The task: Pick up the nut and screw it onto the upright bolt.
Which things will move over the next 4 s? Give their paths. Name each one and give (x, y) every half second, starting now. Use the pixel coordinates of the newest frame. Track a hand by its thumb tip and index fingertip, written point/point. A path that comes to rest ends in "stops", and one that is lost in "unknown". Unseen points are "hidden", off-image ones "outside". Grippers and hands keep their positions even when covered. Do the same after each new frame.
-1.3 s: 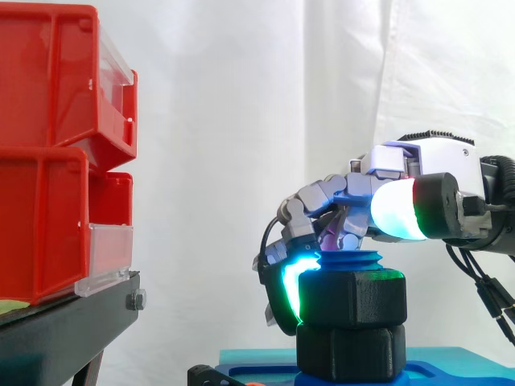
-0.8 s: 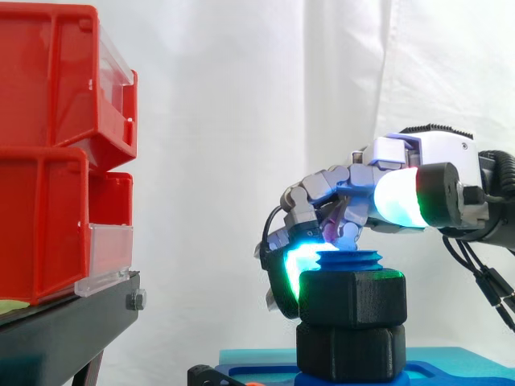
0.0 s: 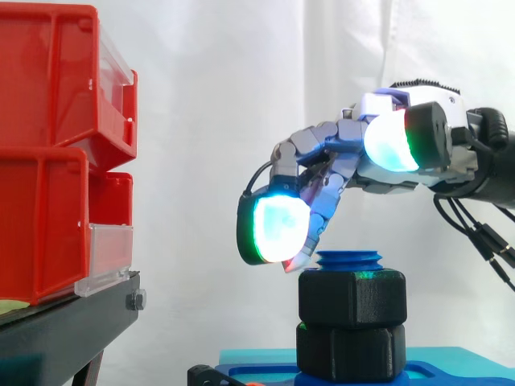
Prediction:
five-fingered robot hand: (370, 142)/(278, 254) (426, 118)/(321, 216) (489, 106)/(376, 185) (513, 103)/(396, 175) (513, 103)/(399, 175) (513, 103)/(409, 179) (513, 103)/(415, 182) stops

